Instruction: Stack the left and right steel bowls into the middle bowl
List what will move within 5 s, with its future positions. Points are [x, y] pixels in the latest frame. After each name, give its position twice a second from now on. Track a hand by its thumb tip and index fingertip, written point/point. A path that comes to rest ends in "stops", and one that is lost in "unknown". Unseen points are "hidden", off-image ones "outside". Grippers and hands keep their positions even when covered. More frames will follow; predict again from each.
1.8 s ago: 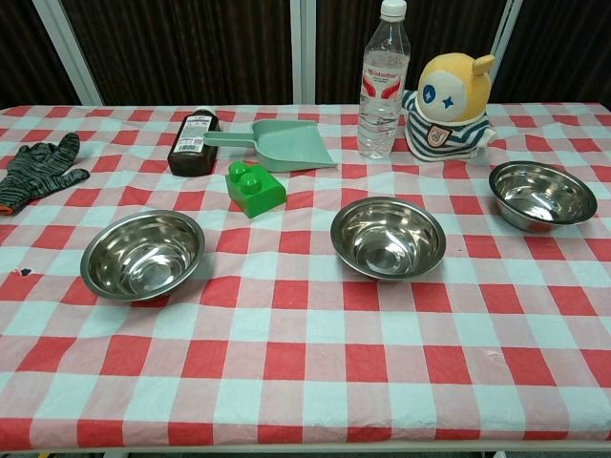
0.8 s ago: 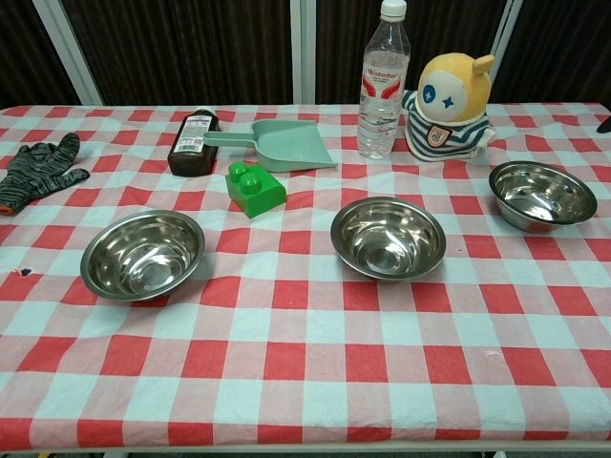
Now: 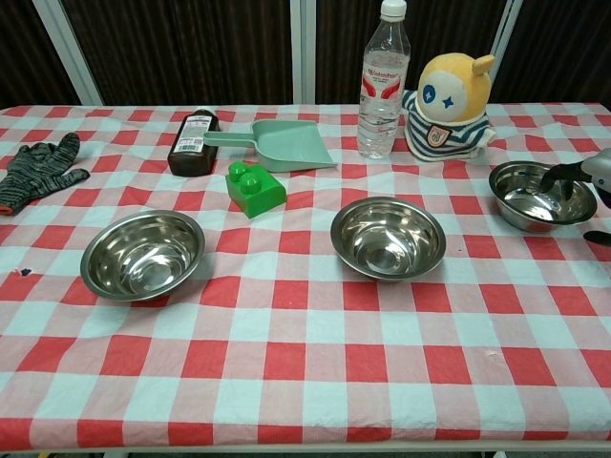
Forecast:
steel bowl: [542, 196] [539, 194] [533, 190] [533, 187] [533, 182] [522, 161] [444, 146] [415, 185] [394, 209] [386, 218] [385, 231]
right robot hand: [584, 236]/[565, 198] [559, 225]/[556, 200] [545, 223]/[550, 209] [541, 225]/[551, 214] [536, 224]/[552, 216] [524, 207]/[540, 199] [455, 198]/[472, 188] [434, 231]/[444, 218] [428, 230]/[430, 214] [490, 180]/[481, 156] [567, 152]/[551, 120]

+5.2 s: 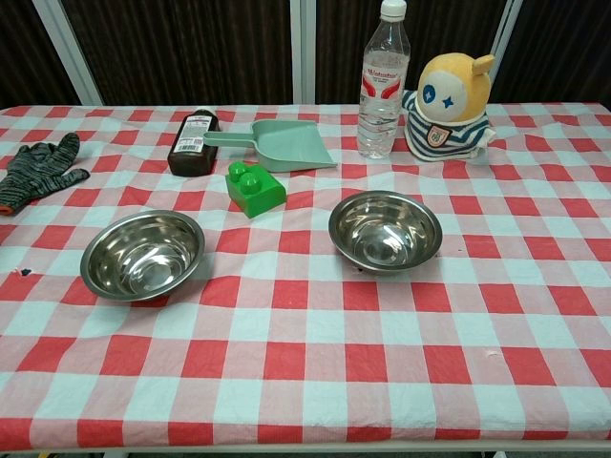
steel bowl: [142, 256] [142, 256] [142, 256] [142, 256] [142, 256] [142, 256] [143, 255] [144, 254] [135, 250] [136, 235] [188, 184]
left robot hand: outside outside [20, 312]/[91, 218] [66, 328]/[127, 263] [86, 326]/[135, 277] [105, 309]/[138, 276] [112, 299]/[130, 280] [115, 298]/[122, 287] [116, 296]/[116, 287] [118, 280]/[117, 270] [173, 239]/[169, 226]

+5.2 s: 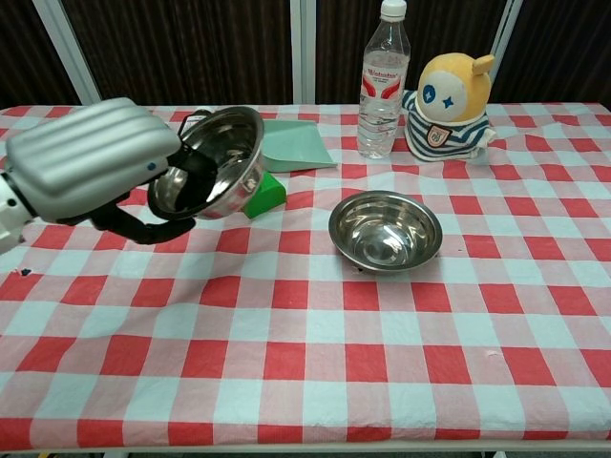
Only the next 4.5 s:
steel bowl: [208, 164] [292, 180] [316, 201] [328, 198] [355, 200] [372, 201] [384, 208] [387, 224] [387, 231] [387, 230]
left robot hand: [195, 222]/[190, 208] [271, 237]/[269, 224] [292, 251]/[291, 240] [300, 244]/[300, 236] [322, 240]/[323, 232] [339, 239]/[341, 232] [350, 243]/[357, 234] [335, 252]/[377, 222] [202, 228]/[242, 180] [0, 181]/[5, 125]

